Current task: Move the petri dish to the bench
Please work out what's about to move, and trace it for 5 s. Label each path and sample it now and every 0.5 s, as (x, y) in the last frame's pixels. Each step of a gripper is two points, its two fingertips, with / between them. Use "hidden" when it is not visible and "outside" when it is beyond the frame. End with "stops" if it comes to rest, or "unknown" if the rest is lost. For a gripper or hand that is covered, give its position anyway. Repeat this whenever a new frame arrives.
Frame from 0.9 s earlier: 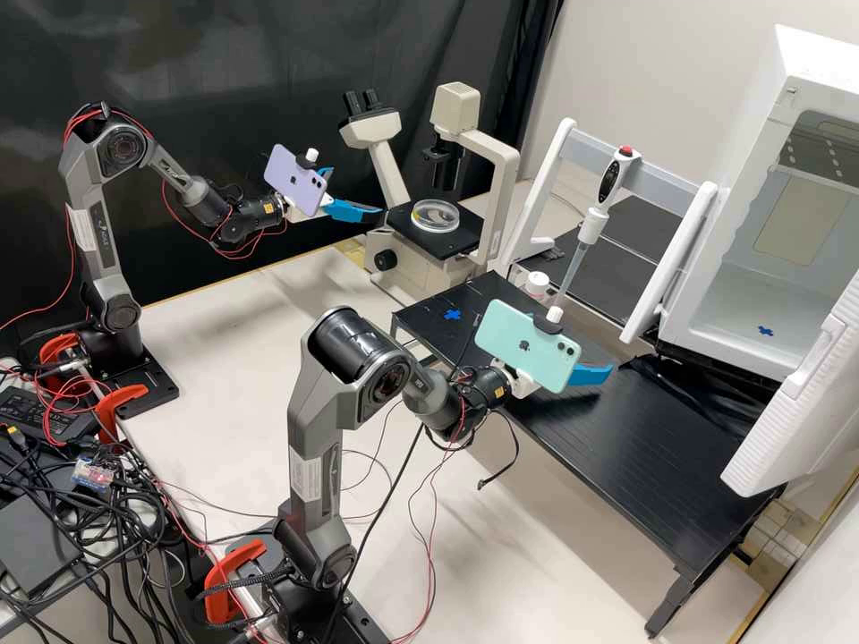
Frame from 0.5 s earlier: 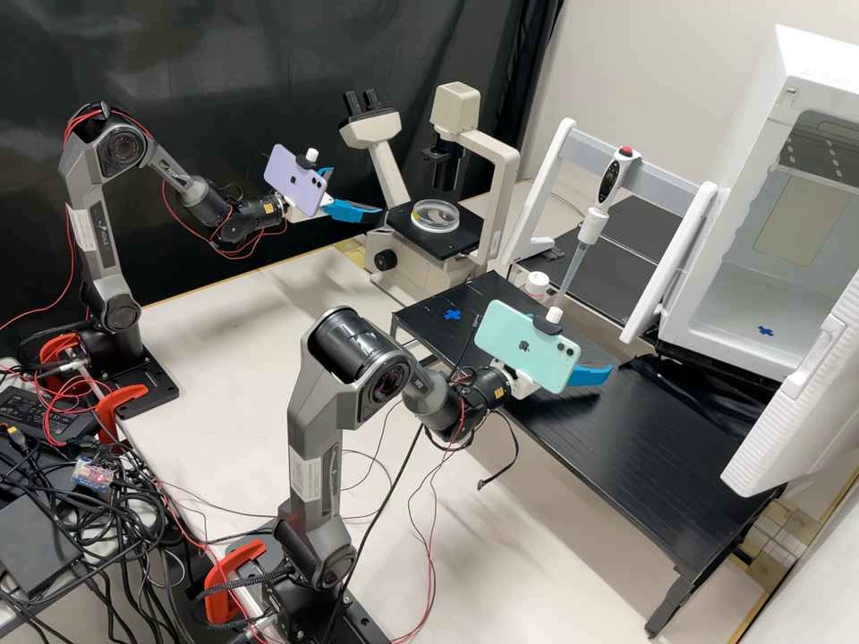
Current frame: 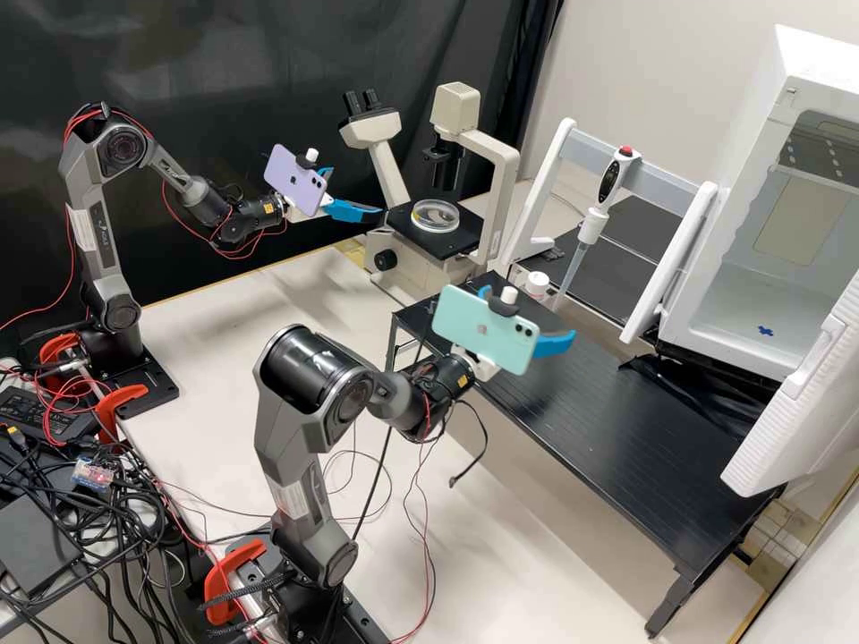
robot's right gripper: (575, 337)/(492, 290) (498, 258)/(410, 238) (477, 231)/(395, 215) (472, 205)/(394, 191) (466, 229)/(394, 209) (457, 224)/(415, 213) (457, 229)/(415, 218) (467, 242)/(394, 225) (473, 245)/(400, 226) (490, 240)/(416, 214) (482, 222)/(406, 205)

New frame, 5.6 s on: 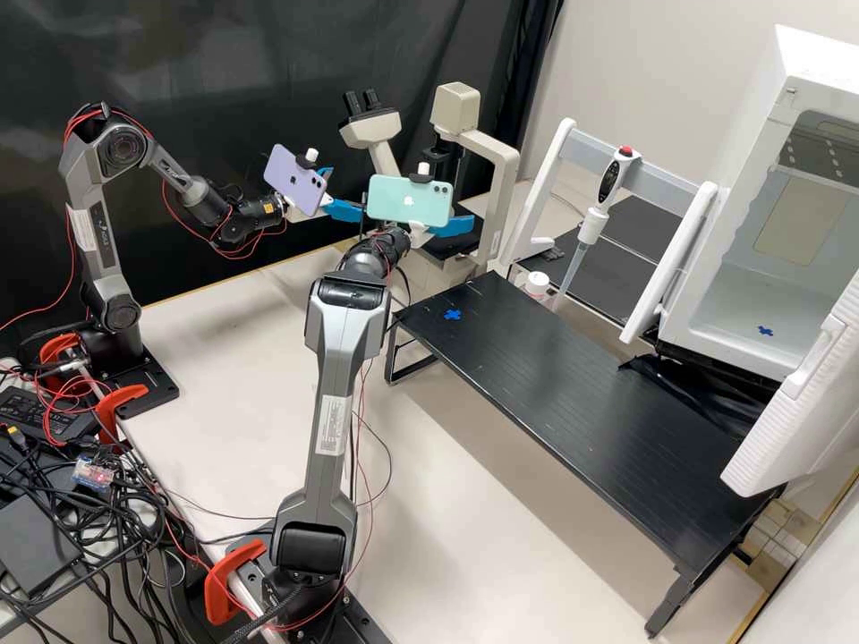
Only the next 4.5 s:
clear petri dish: (435, 215) hidden hidden hidden hidden hidden hidden hidden (458, 307) (454, 307)
robot's right gripper: (477, 219)/(404, 202) (474, 229)/(403, 206) (456, 233)/(416, 219) (458, 237)/(418, 223) (459, 239)/(418, 225) (460, 239)/(418, 224) (463, 249)/(419, 231) (493, 300)/(448, 279) (480, 315)/(433, 295) (495, 323)/(414, 291)

